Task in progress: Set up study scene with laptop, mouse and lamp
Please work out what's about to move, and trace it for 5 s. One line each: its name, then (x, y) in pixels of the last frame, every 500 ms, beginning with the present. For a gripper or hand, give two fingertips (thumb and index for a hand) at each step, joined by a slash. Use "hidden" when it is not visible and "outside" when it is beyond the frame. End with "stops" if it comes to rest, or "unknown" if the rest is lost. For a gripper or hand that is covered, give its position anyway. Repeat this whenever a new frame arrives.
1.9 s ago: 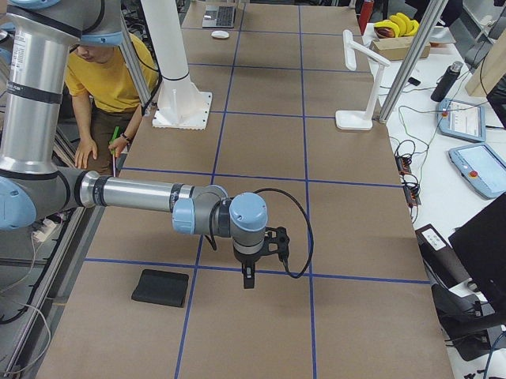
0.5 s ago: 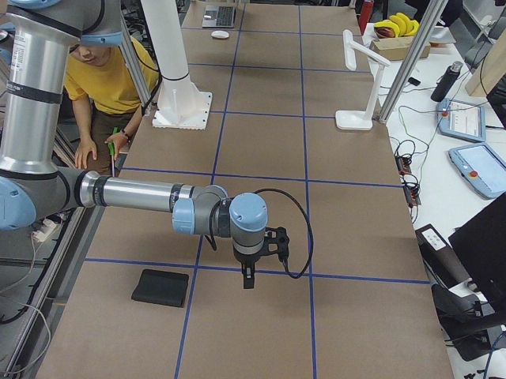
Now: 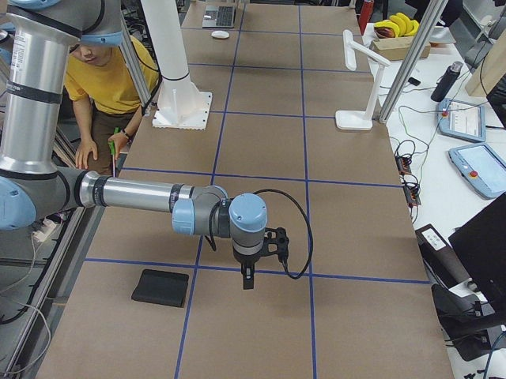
grey laptop: (221, 14) (221, 14) (221, 14) (221, 14) (221, 14) (220, 14) (219, 14) (224, 13) (235, 11) (257, 13) (278, 14)
hand on the left: (96, 159)/(85, 168) (95, 159)/(85, 168) (95, 155)/(86, 164) (96, 113)/(95, 119) (97, 80)/(101, 83) (94, 82)/(94, 81) (91, 84)/(87, 78) (86, 103)/(81, 99) (81, 135)/(77, 140) (86, 143)/(81, 149) (92, 151)/(85, 158)

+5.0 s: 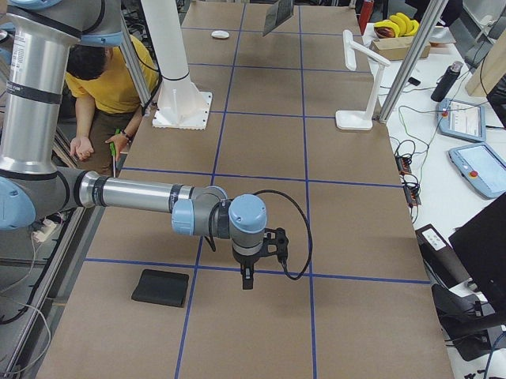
grey laptop: (279, 14) (282, 34) (285, 54) (288, 71) (291, 79) (292, 85) (291, 87) stops
hand on the left: (92, 151)/(85, 158) (94, 151)/(88, 157) (96, 150)/(90, 156) (97, 150)/(92, 155) (97, 150)/(91, 155) (96, 150)/(91, 155) (96, 149)/(91, 155) (102, 147)/(99, 154) (110, 143)/(108, 153) (112, 141)/(110, 151) (115, 139)/(111, 150)
robot's left gripper: outside outside (307, 22)/(308, 22) (305, 42)/(306, 43) (311, 54)/(312, 55) (311, 62)/(312, 62) (309, 67)/(311, 68) (304, 64)/(318, 66) (301, 47)/(319, 49) (293, 26)/(308, 27) (288, 14)/(295, 17)

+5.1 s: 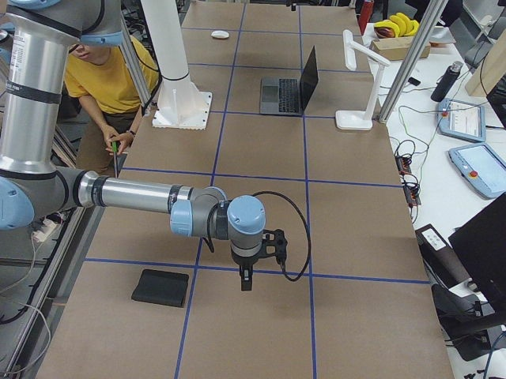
green-handled reacher stick: (116, 172) (110, 181) (105, 191) (100, 198) (100, 201) (100, 204) (96, 203) (96, 203) (100, 204) stops
robot's left gripper: (288, 10)/(292, 14) outside/(284, 5) outside/(280, 0) outside outside stops
robot's right gripper: (245, 257)/(246, 285) (240, 274)/(237, 304) (237, 293)/(233, 324) (237, 284)/(221, 311) (238, 280)/(210, 294) (215, 280)/(187, 280) (193, 286)/(168, 283) (185, 295)/(162, 292) (188, 299)/(166, 296) (185, 300)/(166, 297) (182, 300)/(164, 298)

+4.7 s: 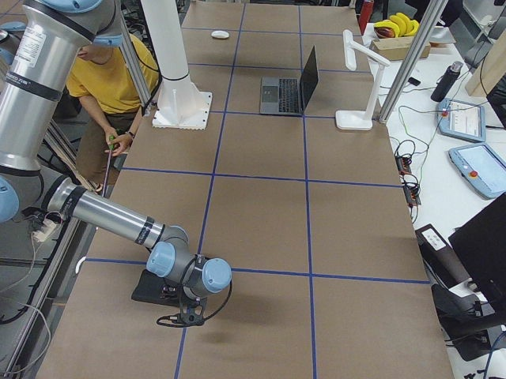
black mouse pad: (161, 287) (161, 287) (165, 284) (193, 266) (225, 242) (256, 209) (276, 181) (273, 162) (270, 144) (270, 132) (280, 132)
green-handled reacher stick: (101, 204) (100, 204) (106, 195) (108, 183) (110, 174) hidden hidden hidden hidden (112, 166) (113, 166)
hand on the right: (110, 142)/(111, 155) (110, 142)/(111, 155) (110, 142)/(111, 155) (111, 142)/(112, 155) (111, 142)/(113, 155) outside outside outside outside (108, 152)/(111, 163) (109, 153)/(112, 163)
robot's right gripper: (184, 300)/(164, 298) (181, 300)/(166, 298) (178, 293)/(178, 293) (196, 275)/(195, 275) (234, 239)/(234, 239) (269, 196)/(269, 196) (279, 151)/(279, 151) (272, 120)/(271, 120) (264, 112)/(264, 112) (278, 118)/(278, 118) (291, 121)/(291, 121)

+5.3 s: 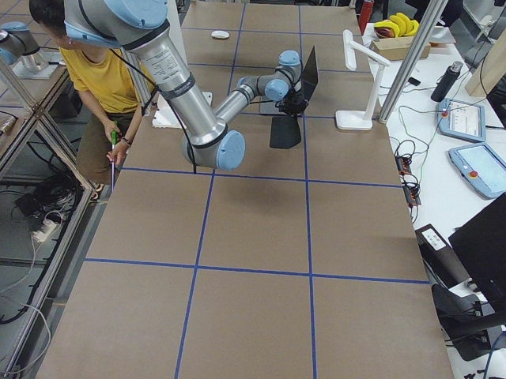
green-handled reacher stick: (113, 166) (86, 204) (76, 208) (68, 210) (61, 211) (56, 211) (51, 210) (50, 210) (49, 210) (47, 210) (45, 210)
hand on the left: (120, 132)/(111, 141) (95, 142)/(88, 152) (90, 142)/(84, 152) (88, 141)/(82, 151) (86, 140)/(80, 150) outside outside (86, 145)/(82, 154) stops
robot's left gripper: outside outside outside outside outside outside outside (262, 14)/(260, 20) (240, 21)/(237, 28) (226, 28)/(223, 36) (222, 30)/(218, 38)
robot's right gripper: (295, 121)/(295, 121) (300, 122)/(300, 122) (304, 122)/(299, 123) (310, 116)/(293, 120) (306, 119)/(290, 127) (296, 130)/(284, 143) (286, 162)/(281, 178) (270, 201)/(268, 222) (266, 208)/(264, 230) stops

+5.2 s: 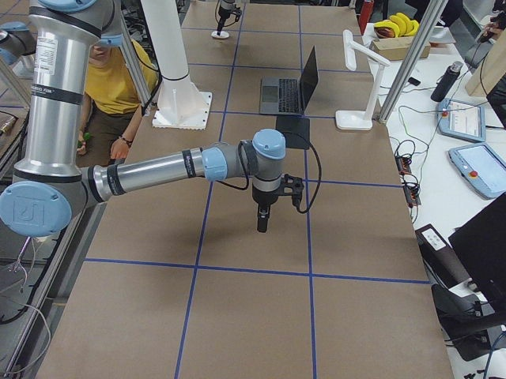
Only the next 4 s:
white computer mouse: (220, 35) (220, 35) (220, 35) (220, 35) (215, 30) (222, 32) (233, 41) (245, 52) (260, 68)
green-handled reacher stick: (44, 210) (50, 212) (56, 213) (62, 215) (65, 215) (47, 212) stops
robot's left gripper: (221, 30)/(218, 38) (221, 32)/(218, 39) (221, 34)/(217, 40) (219, 35)/(217, 40) (215, 31)/(212, 35) (221, 34)/(219, 37) (231, 42)/(229, 46) (243, 53)/(242, 57) (258, 68)/(258, 74)
robot's right gripper: (265, 209)/(262, 232) (265, 209)/(263, 231) (265, 209)/(263, 231) (266, 209)/(263, 231) (266, 208)/(264, 231) (266, 211)/(263, 234) (257, 228)/(258, 253) (249, 238)/(249, 265) (249, 241)/(248, 268)

